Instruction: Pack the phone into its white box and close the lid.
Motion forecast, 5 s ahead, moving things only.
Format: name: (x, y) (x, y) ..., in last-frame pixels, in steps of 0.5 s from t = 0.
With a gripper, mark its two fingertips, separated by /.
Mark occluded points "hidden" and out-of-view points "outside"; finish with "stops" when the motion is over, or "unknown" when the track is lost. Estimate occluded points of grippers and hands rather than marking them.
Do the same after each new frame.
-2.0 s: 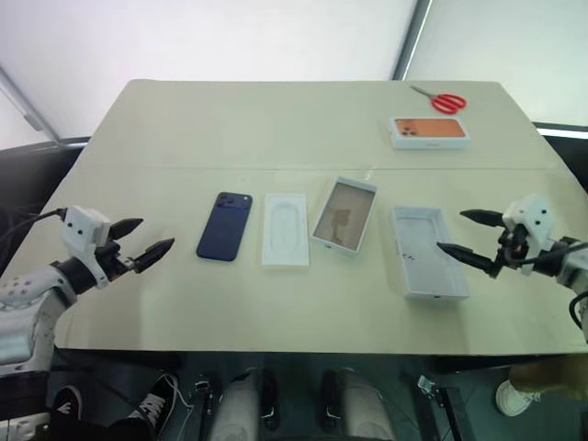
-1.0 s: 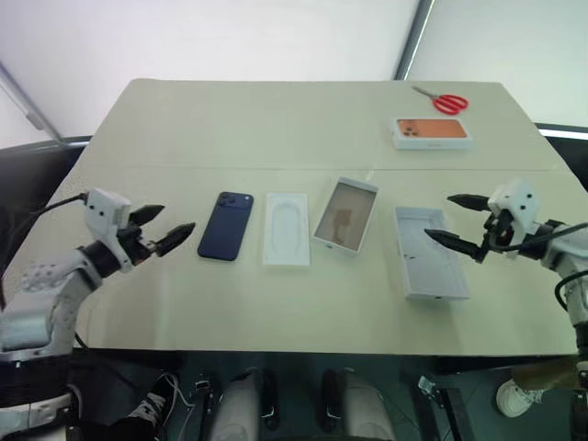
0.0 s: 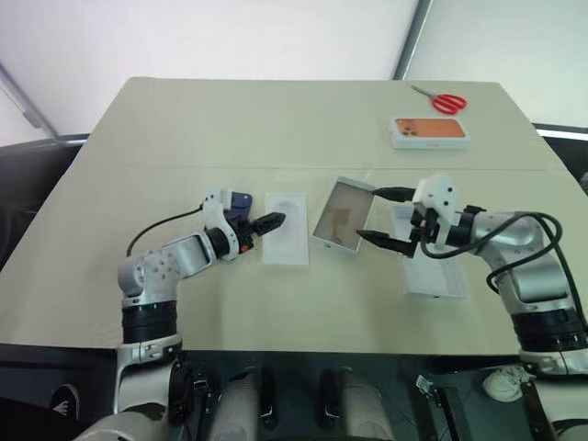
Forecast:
white insert tray: (286, 229) (291, 228) (285, 215) (277, 198) (273, 184) (286, 189) (309, 211) (319, 226) (319, 226) (322, 226) (323, 223)
white box base: (345, 216) (351, 217) (349, 218) (347, 220) (339, 220) (324, 232) (324, 232) (324, 232) (324, 232) (326, 235) (329, 238)
left gripper: (280, 217)/(286, 216) (288, 216)/(292, 212) (274, 212)/(278, 210) (262, 197)/(265, 195) (254, 185)/(257, 182) (269, 189)/(272, 187) (294, 206)/(297, 203) (308, 212)/(312, 208) (306, 213)/(311, 209) (303, 226)/(309, 221) (302, 230)/(307, 225)
right gripper: (371, 191)/(356, 231) (363, 189)/(347, 229) (354, 207)/(342, 237) (342, 230)/(334, 247) (327, 248)/(322, 255) (325, 252)/(323, 270) (377, 219)/(369, 244) (373, 209)/(363, 234) (354, 196)/(343, 219) (344, 200)/(332, 223) (346, 200)/(334, 223)

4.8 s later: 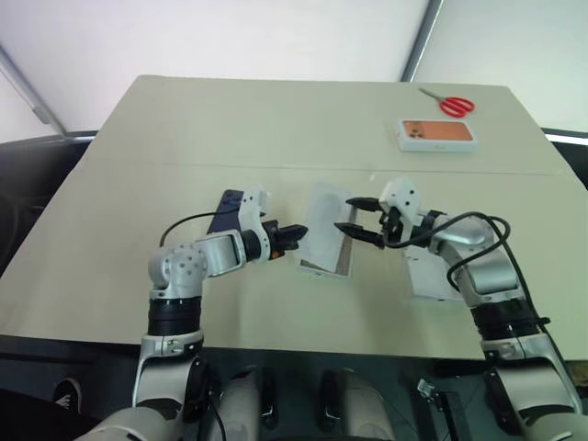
left gripper: (302, 236)/(309, 229) (300, 221)/(304, 219) (305, 227)/(309, 224) (309, 233)/(314, 229) (300, 223)/(306, 220) (262, 200)/(280, 202) (243, 190)/(268, 195) (242, 188)/(267, 193) (241, 186)/(266, 191) (227, 200)/(245, 201) (213, 213)/(223, 210)
right gripper: (345, 201)/(334, 223) (346, 198)/(334, 222) (346, 198)/(334, 222) (346, 198)/(334, 222) (339, 207)/(332, 220) (325, 236)/(323, 240) (325, 246)/(323, 248) (327, 231)/(326, 233) (323, 226)/(322, 229) (294, 225)/(293, 228) (264, 224)/(263, 228)

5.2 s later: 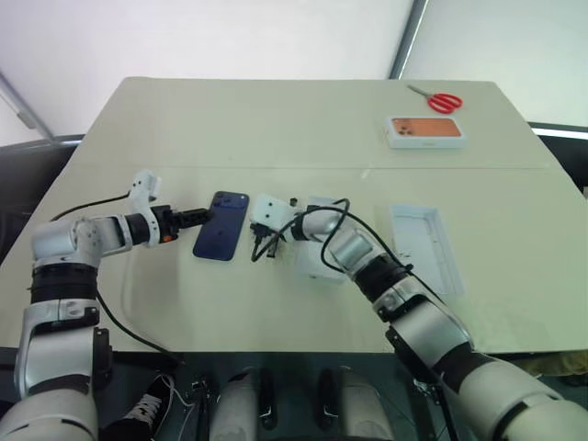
dark blue phone: (221, 226) (223, 227) (224, 225) (225, 224) (226, 223) (224, 220) (214, 207) (219, 207) (222, 208) (227, 191) (248, 198)
white insert tray: (324, 236) (324, 236) (324, 236) (324, 236) (324, 236) (324, 236) (324, 236) (324, 236) (321, 235) (291, 226) (290, 226)
white box base: (324, 239) (324, 239) (324, 239) (324, 239) (324, 239) (324, 239) (324, 239) (324, 239) (321, 237) (291, 228) (290, 228)
left gripper: (208, 219)/(214, 214) (214, 224)/(224, 218) (223, 228)/(237, 220) (223, 231)/(234, 223) (223, 233)/(230, 226) (222, 232)/(227, 225) (218, 219)/(221, 213) (221, 219)/(224, 213) (225, 219)/(228, 213) (231, 202)/(234, 197) (249, 204)/(253, 198)
right gripper: (252, 224)/(251, 228) (247, 228)/(246, 231) (244, 230)/(244, 234) (245, 231)/(244, 235) (245, 233)/(244, 236) (252, 234)/(250, 241) (285, 240)/(280, 261) (316, 258)/(312, 286) (320, 263)/(318, 274) (289, 253)/(288, 264) (302, 238)/(296, 256)

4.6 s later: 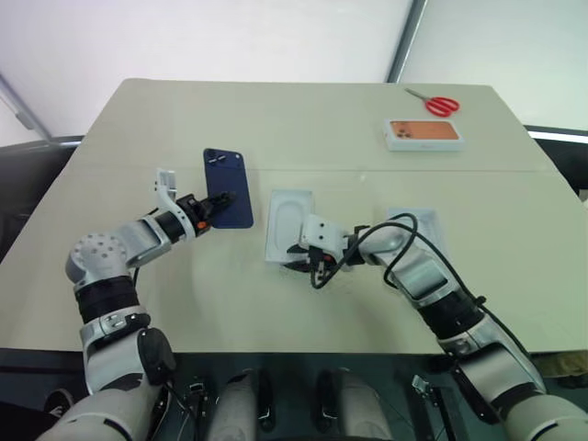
dark blue phone: (229, 188) (253, 200) (277, 212) (294, 220) (303, 223) (312, 226) (337, 230) (369, 232) (368, 232) stops
white box base: (289, 228) (290, 228) (291, 227) (293, 227) (302, 228) (311, 229) (337, 231) (370, 234) (369, 234) stops
white box lid with blue phone picture: (426, 253) (426, 253) (426, 253) (427, 253) (431, 254) (434, 256) (439, 257) (449, 260) stops
left gripper: (232, 200)/(235, 195) (253, 205)/(257, 199) (273, 209)/(279, 203) (284, 211)/(290, 205) (287, 218)/(291, 213) (291, 225)/(293, 222) (312, 230)/(313, 227) (344, 230)/(346, 227) (346, 230)/(348, 227) (341, 225)/(346, 224) (302, 192)/(319, 201)
right gripper: (286, 251)/(282, 265) (306, 235)/(300, 253) (327, 219)/(318, 242) (337, 211)/(327, 235) (339, 220)/(333, 236) (342, 229)/(339, 237) (363, 235)/(362, 239) (395, 237)/(394, 240) (393, 230)/(392, 234) (389, 221)/(387, 226) (401, 216)/(390, 229)

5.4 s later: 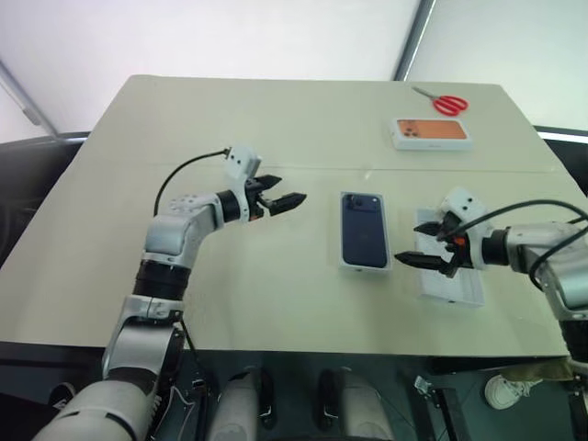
white box lid with blue phone picture: (448, 257) (448, 257) (451, 258) (453, 258) (454, 259) (449, 257) (448, 256) (451, 253) (440, 226) (386, 155) (349, 187)
left gripper: (282, 178)/(307, 195) (268, 179)/(293, 200) (273, 180)/(297, 199) (273, 182)/(298, 200) (276, 182)/(301, 198) (277, 183)/(303, 199) (278, 185)/(305, 200) (277, 184)/(304, 198) (275, 183)/(303, 197) (273, 182)/(298, 195) (289, 198)/(302, 205)
right gripper: (413, 229)/(394, 255) (435, 242)/(407, 258) (434, 245)/(404, 256) (430, 243)/(408, 251) (422, 236)/(409, 238) (416, 244)/(396, 246) (417, 252)/(402, 253) (417, 252)/(407, 248) (414, 223)/(405, 219) (378, 157)/(372, 151) (348, 187)/(342, 181)

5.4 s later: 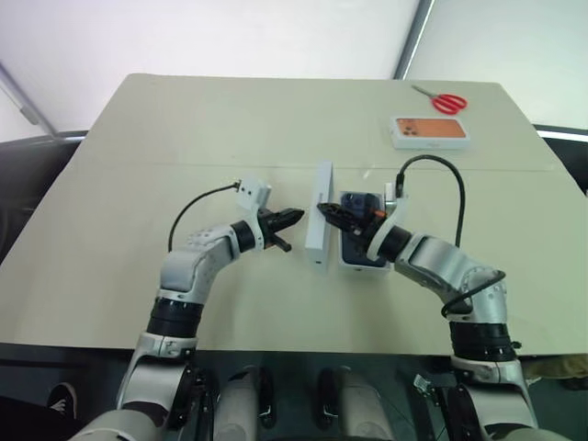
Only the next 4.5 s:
white box lid with blue phone picture: (320, 213) (332, 214) (352, 218) (357, 226) (362, 227) (368, 225) (370, 226) stops
left gripper: (302, 211)/(305, 212) (320, 212)/(323, 214) (337, 216)/(340, 218) (339, 209)/(341, 211) (339, 209)/(341, 212) (340, 212)/(342, 214) (339, 220)/(340, 223) (336, 224)/(338, 226) (336, 215)/(338, 217) (340, 208)/(341, 210)
right gripper: (323, 211)/(317, 205) (330, 208)/(324, 201) (388, 188)/(381, 180) (404, 203)/(394, 189) (402, 210)/(394, 207) (399, 214)/(393, 225) (394, 217)/(390, 237) (394, 217)/(390, 238) (400, 215)/(391, 236) (401, 211)/(392, 230)

